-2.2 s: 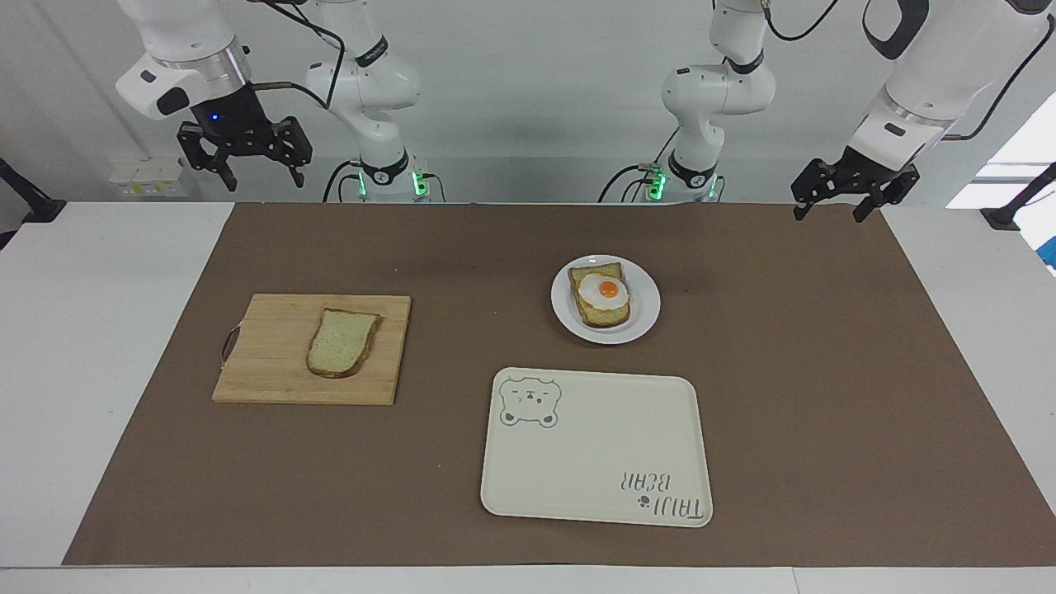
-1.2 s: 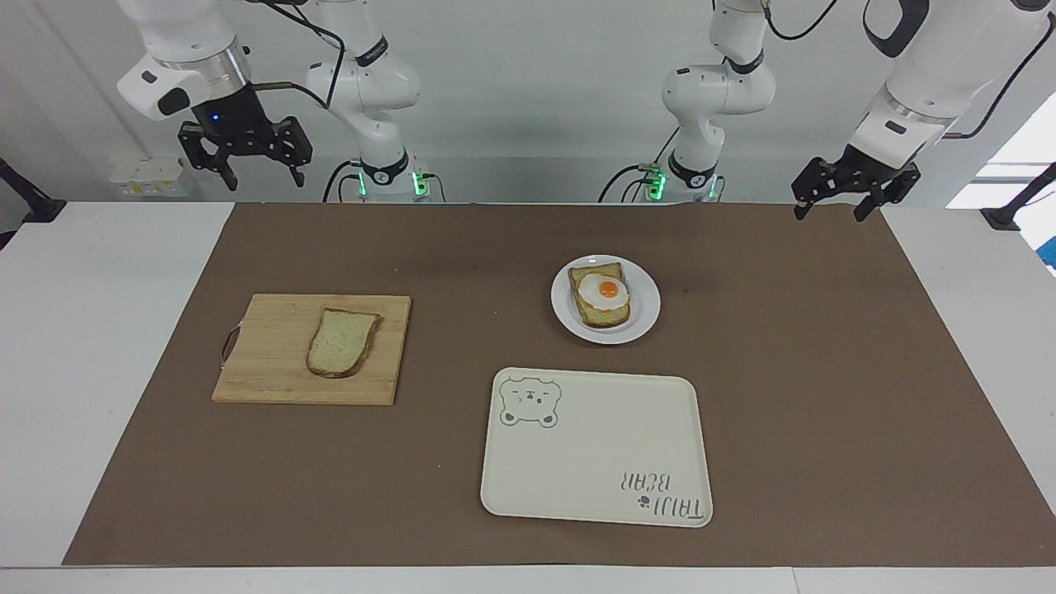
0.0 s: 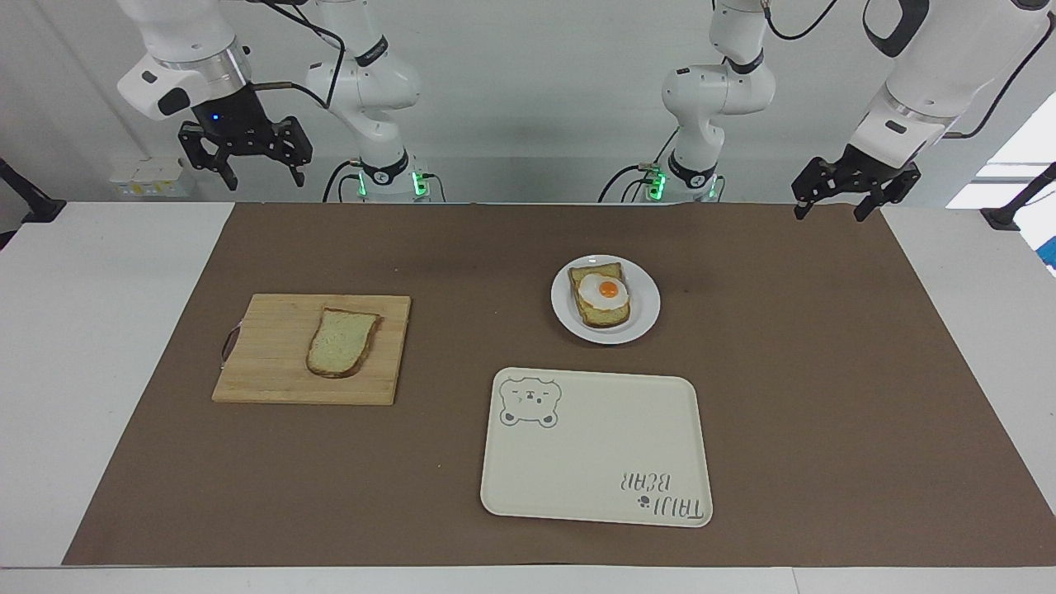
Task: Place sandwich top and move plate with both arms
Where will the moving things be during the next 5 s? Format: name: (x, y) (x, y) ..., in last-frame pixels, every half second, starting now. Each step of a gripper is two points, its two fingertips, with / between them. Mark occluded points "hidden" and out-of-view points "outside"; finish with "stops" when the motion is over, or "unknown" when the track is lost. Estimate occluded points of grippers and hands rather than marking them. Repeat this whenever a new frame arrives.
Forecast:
robot's right gripper: (236, 185)/(299, 182) (236, 185)/(299, 182) (236, 185)/(298, 183) (236, 186)/(298, 183) (237, 185)/(299, 182) (237, 185)/(299, 182) (244, 194)/(306, 190) (263, 250)/(321, 245) (282, 315)/(334, 309) (291, 332)/(337, 330) (287, 340)/(331, 338)

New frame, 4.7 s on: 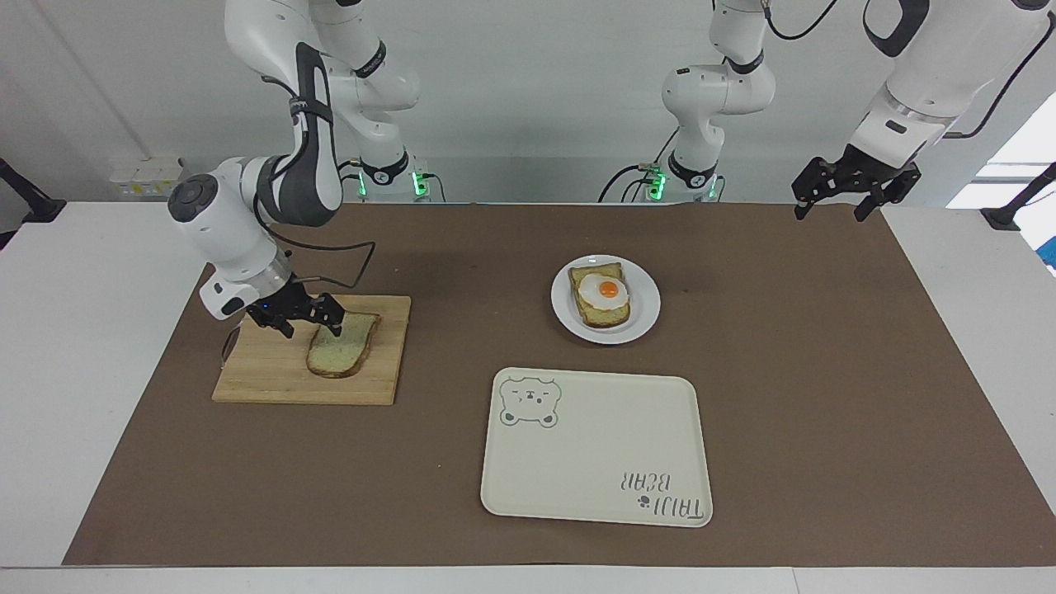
plain bread slice: (343, 342) (343, 342) (343, 342) (343, 342) (344, 343) (346, 343) (345, 326) (381, 315) (451, 299) (514, 284) (568, 272)
robot's right gripper: (292, 335)/(337, 333) (289, 341)/(332, 339) (300, 344)/(338, 341) (313, 345)/(334, 344) (319, 345)/(323, 344) (321, 346)/(324, 346) (316, 325)/(319, 324) (349, 316)/(353, 315) (425, 304)/(428, 303) (492, 285)/(495, 284) (544, 272)/(547, 271)

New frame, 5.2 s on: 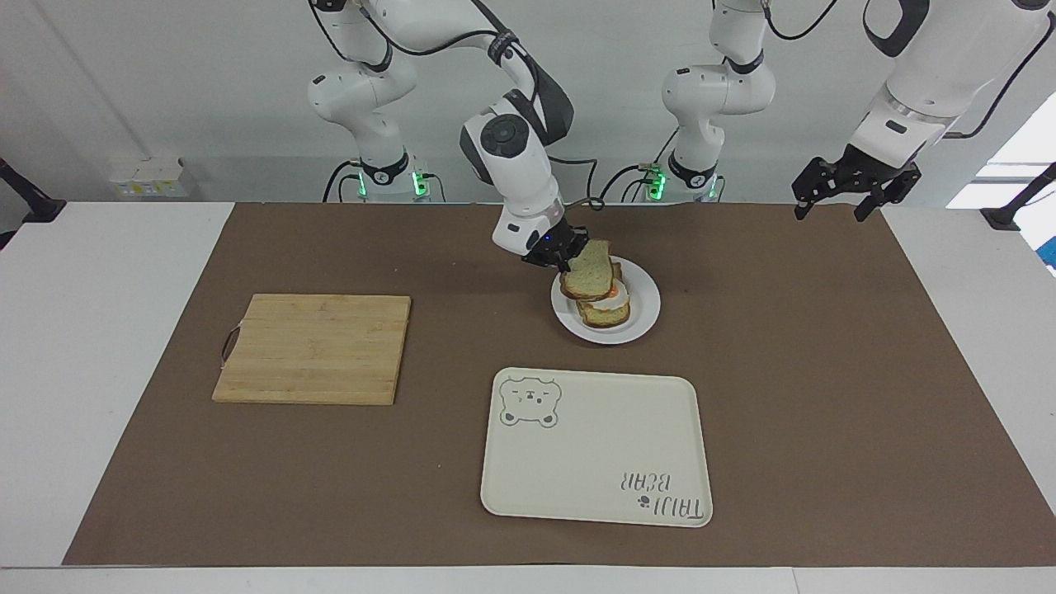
robot's left gripper: (802, 215)/(857, 217) (802, 215)/(857, 217) (802, 215)/(857, 217) (810, 213)/(865, 213) (820, 207)/(875, 207) (762, 243)/(813, 247) (705, 270)/(749, 277) (665, 286)/(699, 302) (638, 291)/(659, 305) (633, 289)/(638, 292) (627, 280)/(629, 282)
robot's right gripper: (562, 270)/(566, 270) (582, 271)/(585, 270) (581, 284)/(584, 283) (566, 292)/(589, 284) (496, 308)/(542, 299) (432, 286)/(481, 282) (354, 269)/(404, 271) (303, 258)/(354, 264) (263, 223)/(319, 231) (221, 182)/(282, 187) (224, 163)/(286, 167)

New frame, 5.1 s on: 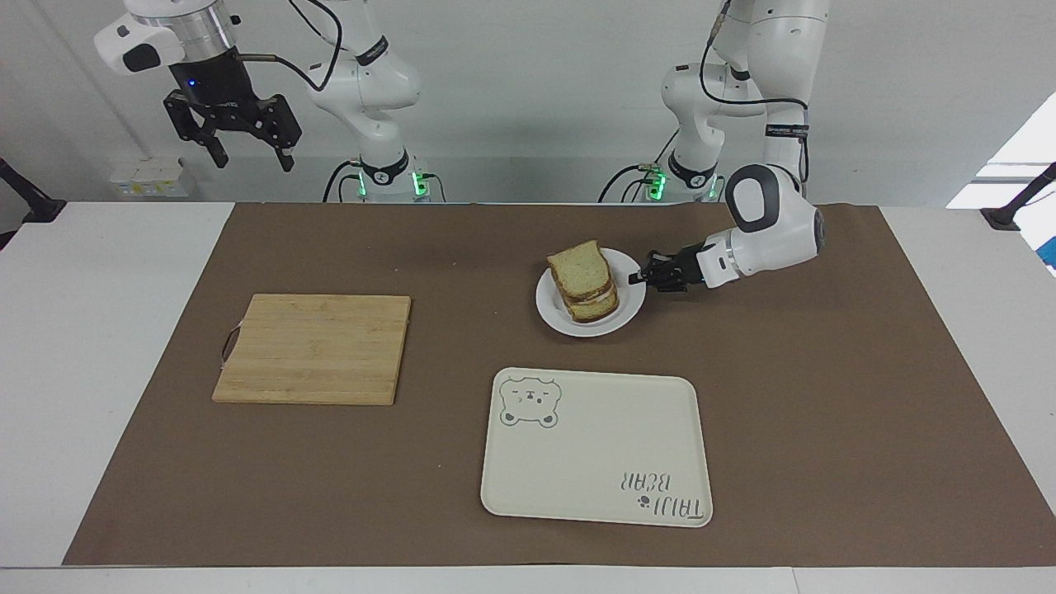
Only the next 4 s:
plain bread slice: (579, 271) (594, 286) (587, 329) (575, 372) (565, 387) (575, 397) stops
white round plate: (591, 292) (607, 309) (601, 353) (590, 399) (580, 412) (585, 425) stops
egg-topped bread slice: (584, 289) (599, 308) (593, 351) (582, 395) (572, 408) (579, 420) stops
fried egg: (587, 284) (602, 303) (596, 346) (585, 390) (575, 404) (582, 414) stops
robot's left gripper: (629, 281)/(631, 282) (649, 298)/(651, 300) (653, 338)/(655, 339) (638, 383)/(640, 385) (624, 394)/(627, 395) (634, 405)/(654, 414) (683, 385)/(729, 401) (780, 308)/(839, 319) (819, 240)/(876, 244)

